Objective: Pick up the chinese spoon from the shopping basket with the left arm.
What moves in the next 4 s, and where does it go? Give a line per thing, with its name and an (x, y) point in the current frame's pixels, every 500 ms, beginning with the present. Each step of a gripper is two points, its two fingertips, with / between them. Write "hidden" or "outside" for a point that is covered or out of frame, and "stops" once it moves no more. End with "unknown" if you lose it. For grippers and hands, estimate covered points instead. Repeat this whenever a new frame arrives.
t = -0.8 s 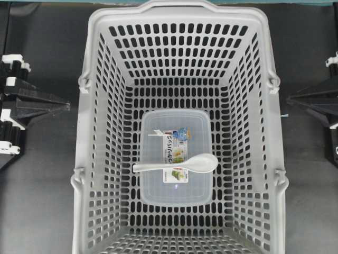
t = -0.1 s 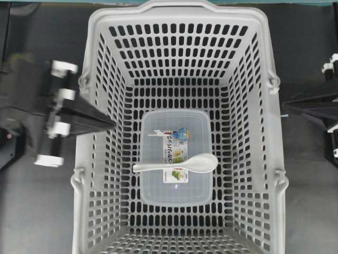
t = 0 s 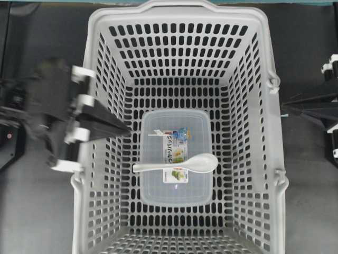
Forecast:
white chinese spoon: (180, 165) (180, 165) (179, 165) (179, 166) (184, 160) (189, 150) stops
robot's left gripper: (128, 130)/(127, 134) (162, 152)/(161, 156) (178, 148)/(174, 186) (175, 158)/(174, 182) (182, 156)/(181, 166) (181, 142)/(180, 153) (182, 143)/(181, 154) stops
robot's right gripper: (287, 109)/(287, 101) (288, 127)/(285, 85) stops

